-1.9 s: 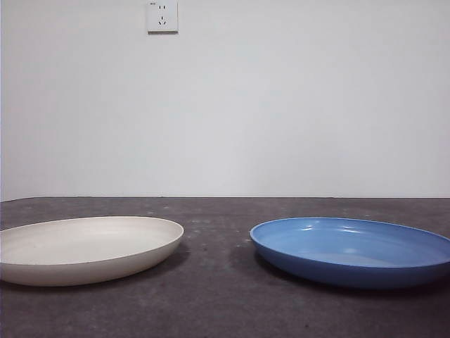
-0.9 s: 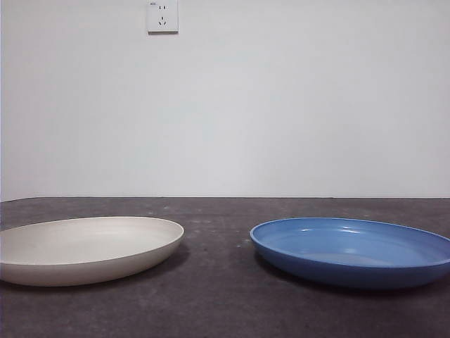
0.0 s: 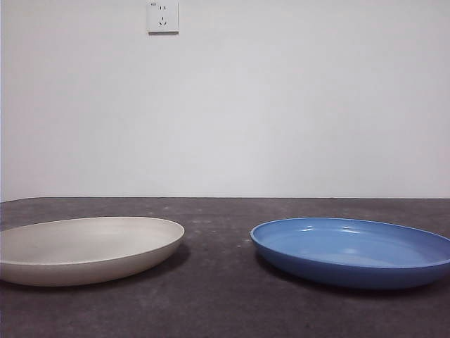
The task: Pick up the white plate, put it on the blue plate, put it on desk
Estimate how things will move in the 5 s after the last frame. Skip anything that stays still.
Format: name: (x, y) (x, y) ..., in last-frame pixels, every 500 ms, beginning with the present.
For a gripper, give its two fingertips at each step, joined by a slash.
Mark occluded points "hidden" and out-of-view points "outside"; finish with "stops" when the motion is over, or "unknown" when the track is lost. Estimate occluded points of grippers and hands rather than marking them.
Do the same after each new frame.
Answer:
white plate: (82, 250) (82, 250) (82, 250) (82, 250) (82, 250) (82, 250) (82, 250) (82, 250) (86, 242) (104, 220) (177, 144)
left gripper: outside outside outside outside outside (47, 180)/(0, 214) (51, 203)/(0, 238) (35, 224)/(0, 248) (6, 246)/(0, 251) (27, 218)/(13, 223) (98, 141)/(89, 147)

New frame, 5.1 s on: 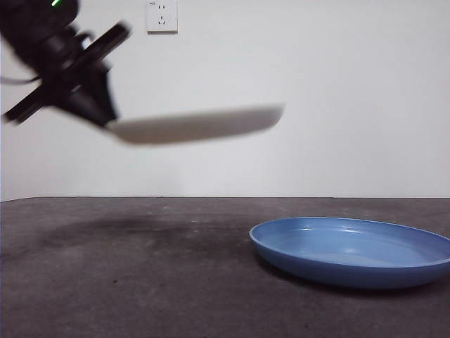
white plate: (195, 125) (286, 115) (335, 187) (352, 219) (357, 218) (359, 234) (358, 235) (352, 237) stops
left gripper: (116, 122)/(108, 129) (207, 118)/(203, 131) (246, 177)/(239, 187) (261, 202)/(251, 210) (266, 204)/(256, 208) (268, 219)/(258, 222) (272, 219)/(257, 222) (285, 203)/(249, 217) (302, 161)/(235, 196) (272, 99)/(204, 132) (239, 0)/(169, 29)

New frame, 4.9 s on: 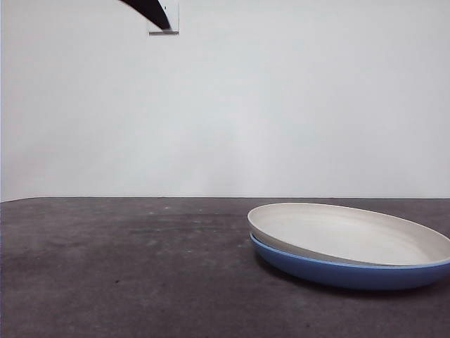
white plate: (349, 237) (349, 237) (349, 237) (349, 237) (349, 237) (349, 237) (342, 237) (325, 230) (278, 199) (223, 198) (219, 230)
blue plate: (354, 253) (354, 253) (354, 253) (354, 253) (354, 253) (354, 253) (346, 252) (331, 243) (282, 210) (226, 208) (222, 240)
right gripper: outside outside (433, 49)/(449, 81) (415, 108)/(449, 141) (386, 182)/(449, 217) (371, 210)/(449, 243) (400, 242)/(434, 252) (395, 236)/(418, 239) (348, 204)/(369, 202) (294, 201)/(313, 204) (290, 234)/(309, 236)

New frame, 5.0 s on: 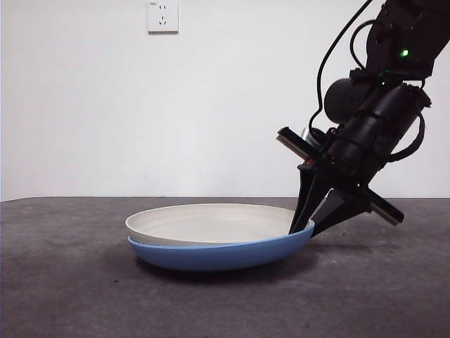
right gripper: (290, 236)/(309, 237) (289, 241)/(314, 244) (301, 196)/(356, 218) (337, 105)/(412, 141) (373, 8)/(449, 56) outside outside outside outside outside outside

